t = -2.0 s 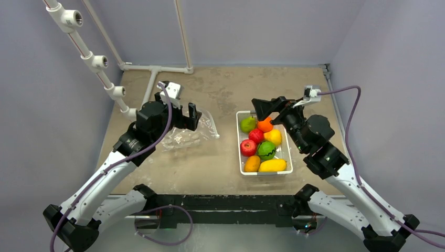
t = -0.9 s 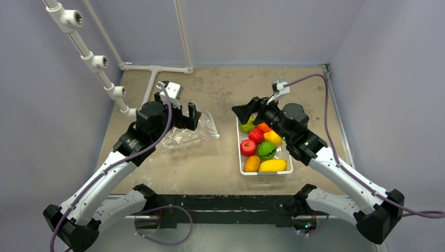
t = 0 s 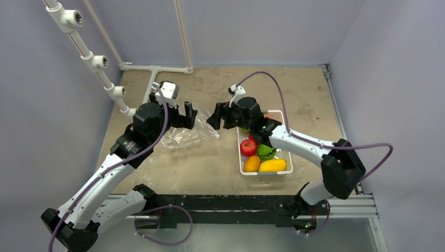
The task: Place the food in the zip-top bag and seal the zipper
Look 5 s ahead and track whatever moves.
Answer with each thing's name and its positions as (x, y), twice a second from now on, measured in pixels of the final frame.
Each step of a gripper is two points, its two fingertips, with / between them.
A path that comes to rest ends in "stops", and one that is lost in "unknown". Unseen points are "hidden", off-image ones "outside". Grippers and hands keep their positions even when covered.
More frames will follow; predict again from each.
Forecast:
clear zip-top bag: (189, 130) (189, 130) (189, 131) (185, 131) (183, 130) (182, 130) (181, 131) (180, 130) (190, 117) (191, 119) (191, 125)
robot's right gripper: (208, 120)/(221, 117) (203, 125)/(216, 122) (202, 125)/(214, 123) (202, 130)/(211, 127) (203, 135)/(208, 133) (201, 136)/(204, 134) (200, 135)/(202, 135) (200, 134)/(200, 134) (199, 121)/(199, 121) (195, 123)/(195, 123) (194, 127)/(194, 127)

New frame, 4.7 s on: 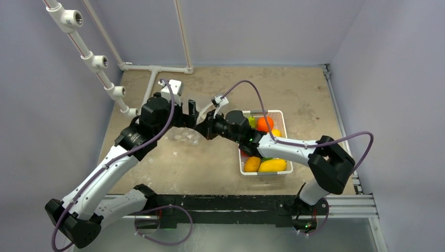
clear zip-top bag: (191, 123) (192, 127) (193, 129) (192, 131) (191, 131) stops
robot's left gripper: (177, 107)/(197, 112) (182, 111)/(202, 116) (186, 113)/(205, 119) (188, 118)/(207, 124) (187, 118)/(205, 125) (187, 118)/(205, 125) (190, 120)/(201, 125) (195, 123)/(195, 123) (193, 122)/(193, 122) (190, 121)/(190, 121) (188, 122)/(188, 122)
robot's right gripper: (194, 127)/(194, 127) (196, 131)/(196, 131) (196, 137)/(196, 137) (195, 137)/(195, 137) (197, 138)/(197, 138) (195, 138)/(195, 138) (193, 137)/(193, 137) (193, 135)/(193, 135) (193, 135)/(201, 132) (200, 130)/(213, 128) (203, 128)/(217, 127)

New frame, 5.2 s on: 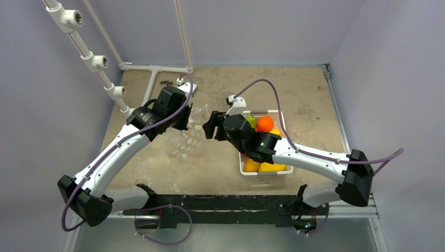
clear zip-top bag: (187, 132) (187, 132) (187, 130) (187, 129) (184, 127) (183, 125) (180, 126) (179, 128) (179, 131) (182, 135) (182, 136)
robot's left gripper: (188, 121)/(188, 121) (187, 121)/(187, 121) (186, 118)/(186, 118) (181, 115)/(186, 117) (175, 115)/(181, 117) (172, 120)/(172, 120) (168, 120)/(168, 120) (174, 123)/(174, 123) (177, 122)/(177, 122) stops
robot's right gripper: (204, 125)/(218, 124) (202, 126)/(217, 126) (205, 129)/(205, 129) (204, 127)/(204, 127) (200, 123)/(200, 123) (198, 120)/(198, 120) (203, 120)/(203, 120) (200, 126)/(200, 126) (196, 121)/(203, 120) (202, 108)/(219, 108) (233, 112)/(250, 115)

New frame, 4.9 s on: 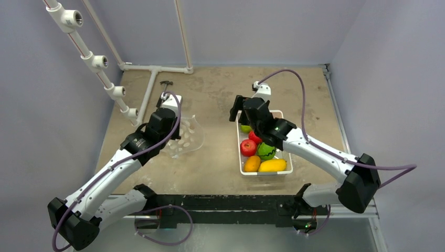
green pear: (248, 124) (248, 124) (248, 124) (248, 124) (248, 119) (234, 112) (209, 125) (190, 137) (180, 142) (177, 139) (177, 138)
robot's right gripper: (231, 110)/(248, 113) (246, 116)/(263, 120) (247, 116)/(261, 119) (248, 119)/(254, 120) (251, 115)/(255, 116) (240, 103)/(244, 104) (211, 118)/(215, 117) (192, 131)/(196, 129) (180, 135)/(183, 133) (176, 137)/(190, 133) (183, 130)/(198, 127)

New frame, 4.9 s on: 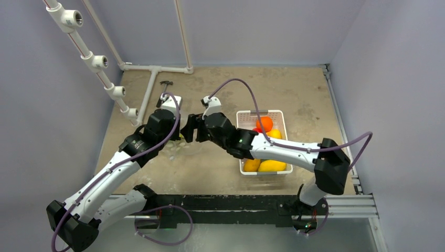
small red fruit: (256, 136) (256, 136) hidden hidden (256, 136) (256, 136) (256, 136) (255, 136) (254, 136) (250, 124) (232, 120)
robot's right gripper: (181, 131)/(196, 127) (203, 131)/(219, 132) (224, 145)/(241, 149) (245, 137)/(261, 146) (256, 129)/(271, 140) (252, 123)/(267, 132) (248, 125)/(263, 131) (248, 131)/(264, 136) (249, 133)/(262, 136) (247, 119)/(260, 123) (226, 115)/(239, 116)

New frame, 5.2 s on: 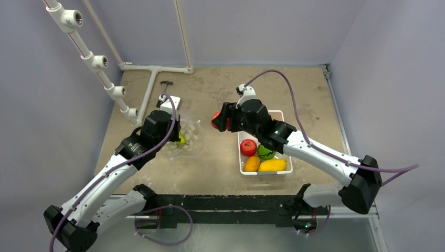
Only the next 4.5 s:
small red fruit: (219, 120) (200, 132) (189, 144) (184, 144) stops
robot's right gripper: (214, 120)/(227, 118) (192, 136)/(203, 130) (182, 144)/(193, 139) (177, 142)/(193, 135) (186, 134)/(203, 129) (211, 127)/(230, 126) (237, 118)/(256, 121) (249, 118)/(268, 121) (256, 118)/(275, 122) (257, 121)/(273, 124)

